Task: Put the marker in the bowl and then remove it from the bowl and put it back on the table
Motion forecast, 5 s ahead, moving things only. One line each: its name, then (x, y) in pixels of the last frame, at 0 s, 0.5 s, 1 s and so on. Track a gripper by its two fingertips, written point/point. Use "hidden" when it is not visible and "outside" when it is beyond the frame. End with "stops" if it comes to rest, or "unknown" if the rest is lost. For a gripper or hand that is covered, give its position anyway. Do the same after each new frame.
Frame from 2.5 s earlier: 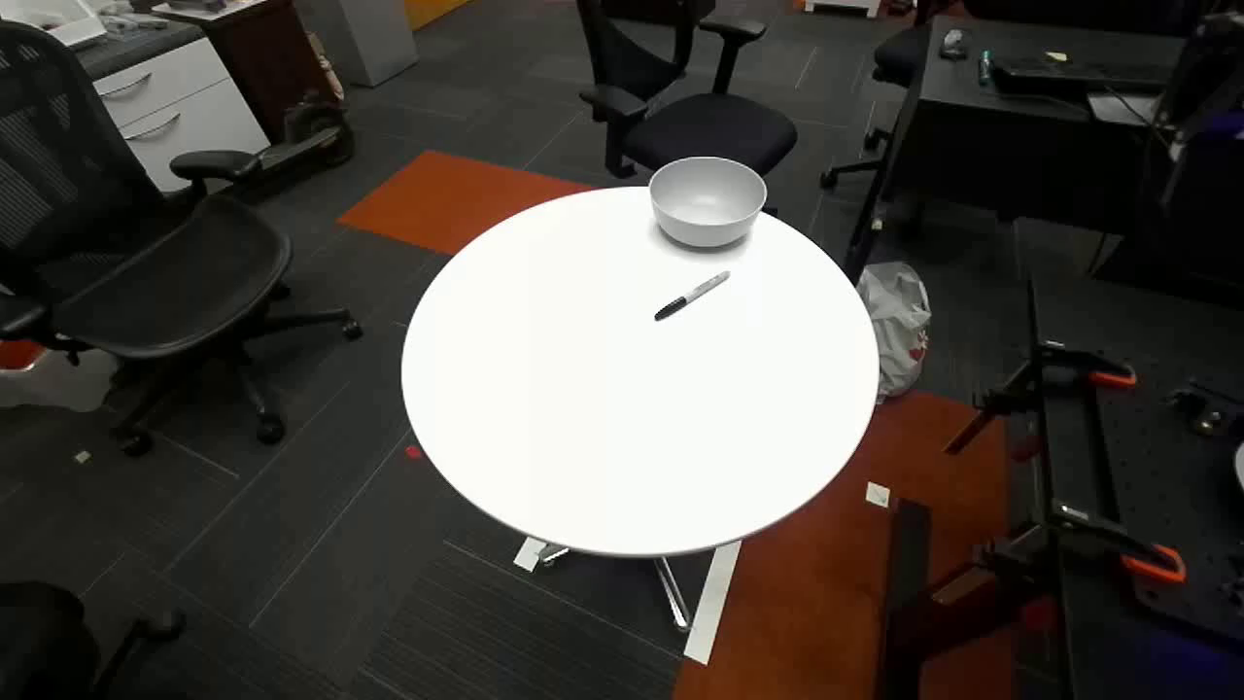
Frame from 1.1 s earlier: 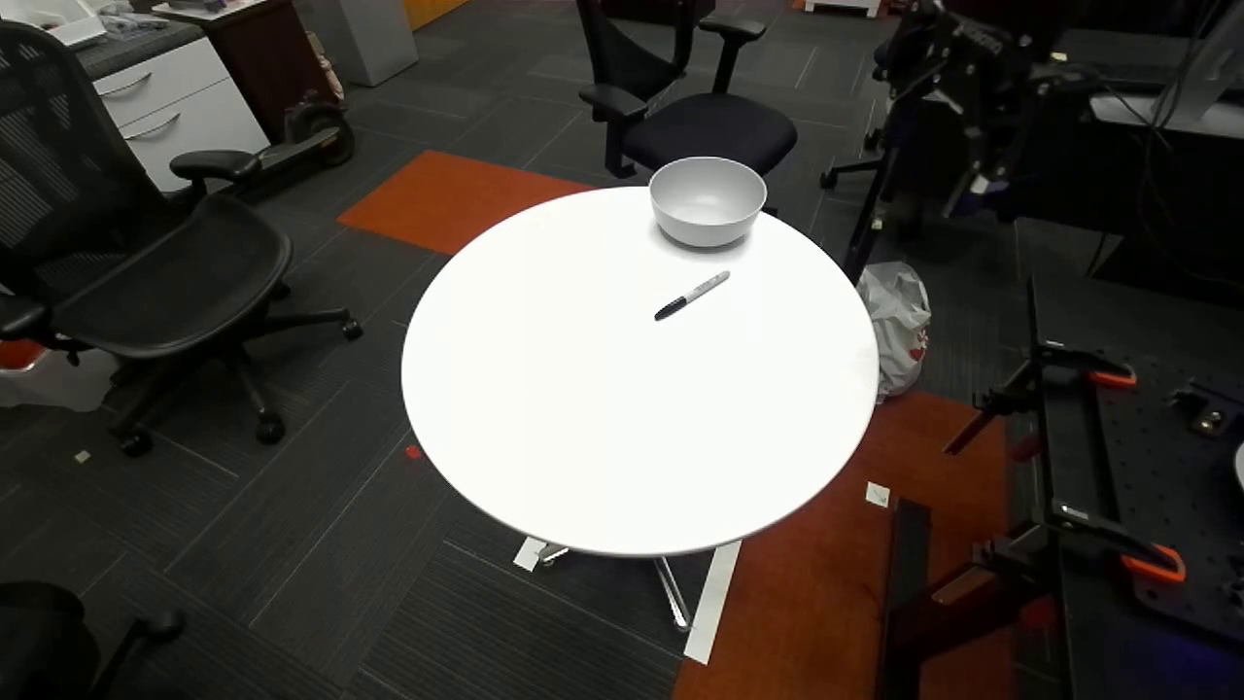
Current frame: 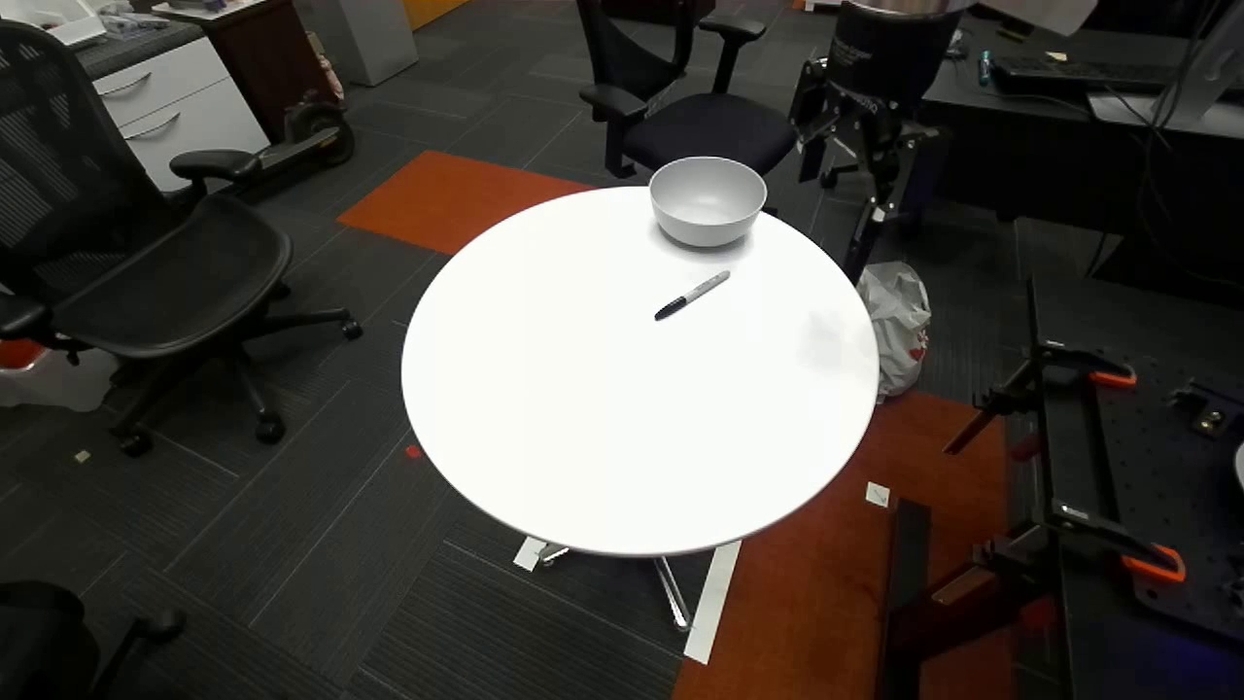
black and grey marker: (692, 296) (692, 296) (692, 296) (692, 296) (692, 296) (692, 296) (692, 296) (692, 296) (692, 297) (661, 252) (661, 173)
gripper: (805, 179)/(862, 232) (741, 204)/(797, 254) (711, 235)/(767, 276) (697, 240)/(749, 274) (682, 253)/(732, 282) (675, 265)/(723, 293) (672, 273)/(719, 301) (681, 290)/(706, 306) (689, 296)/(696, 300) (658, 256)/(664, 261) (653, 168)/(657, 175)

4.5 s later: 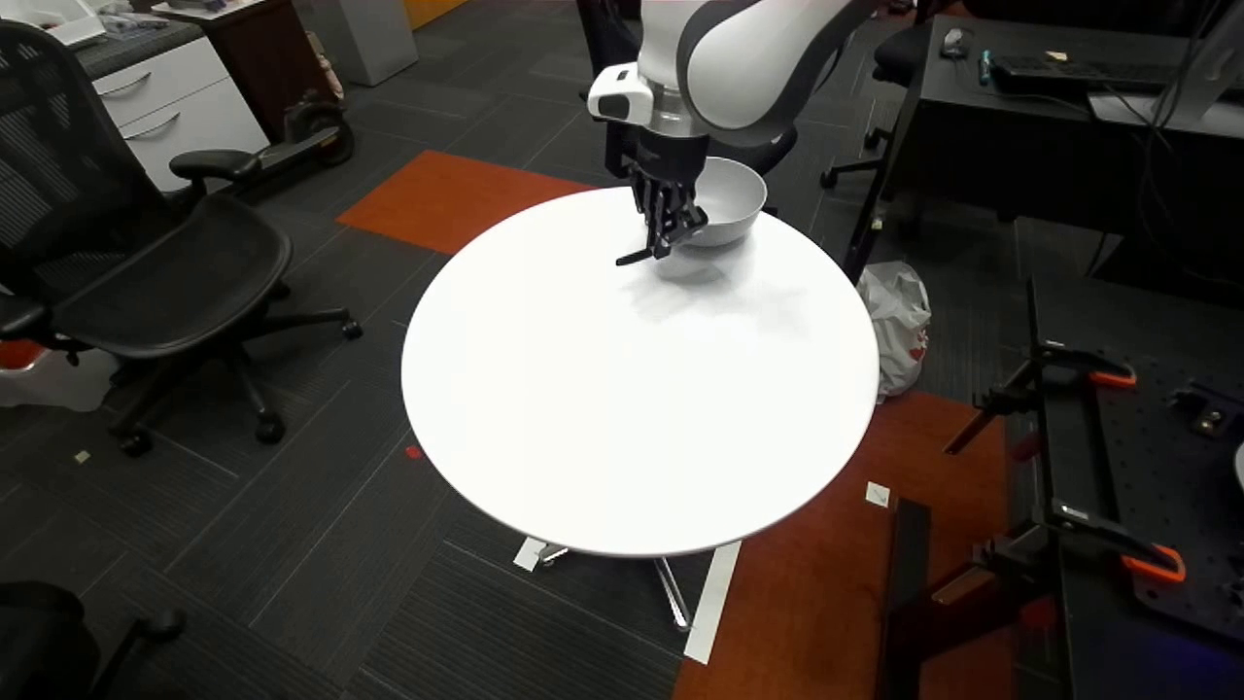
black and grey marker: (659, 249) (663, 172) (694, 146) (708, 179) (715, 214) stops
gripper: (656, 250)/(662, 256) (654, 163)/(658, 170) (688, 143)/(690, 150) (703, 147)/(705, 161) (703, 130)/(710, 170) (708, 157)/(726, 199) (708, 155)/(730, 195) (708, 160)/(730, 200) (709, 163)/(730, 202) (702, 169)/(725, 207) (700, 184)/(723, 220)

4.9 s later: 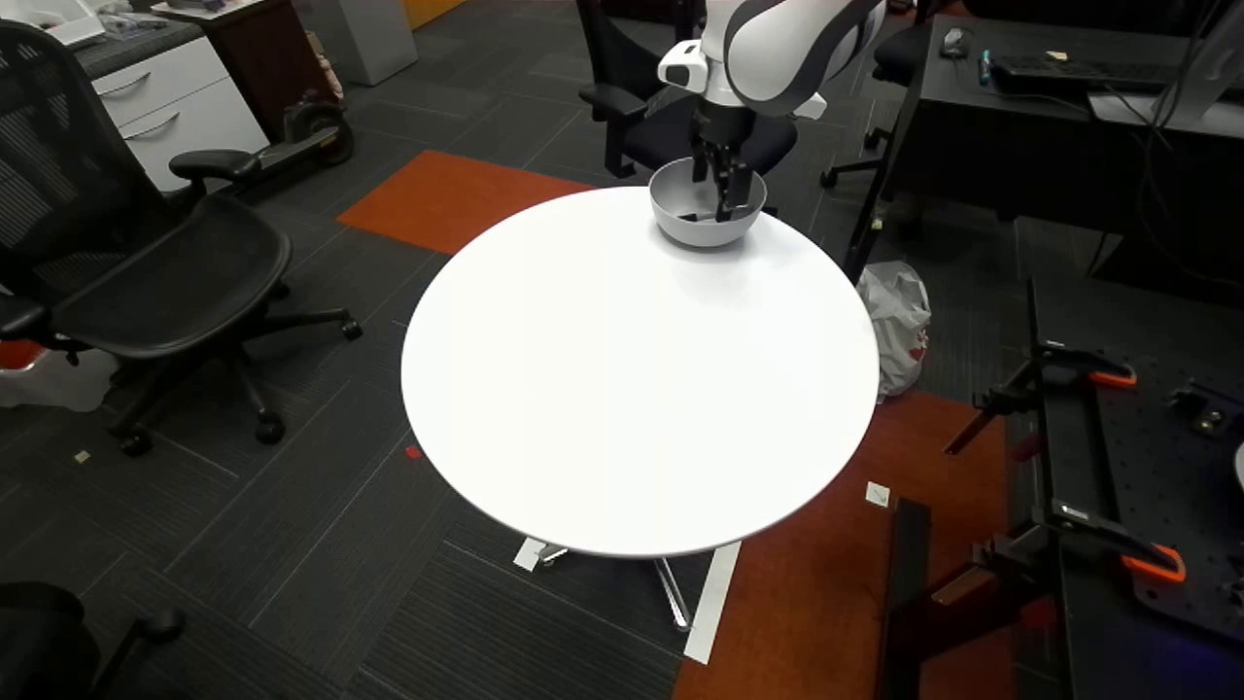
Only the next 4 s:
black and grey marker: (715, 214) (715, 214) (709, 206) (700, 192) (688, 143) (646, 161) (611, 259) (608, 336) (610, 410)
gripper: (700, 180)/(723, 217) (698, 194)/(718, 227) (700, 209)/(708, 221) (700, 200)/(704, 205) (687, 146)/(690, 152) (645, 165)/(648, 171) (608, 265)/(611, 272) (611, 367)/(615, 374) (606, 388)/(618, 406)

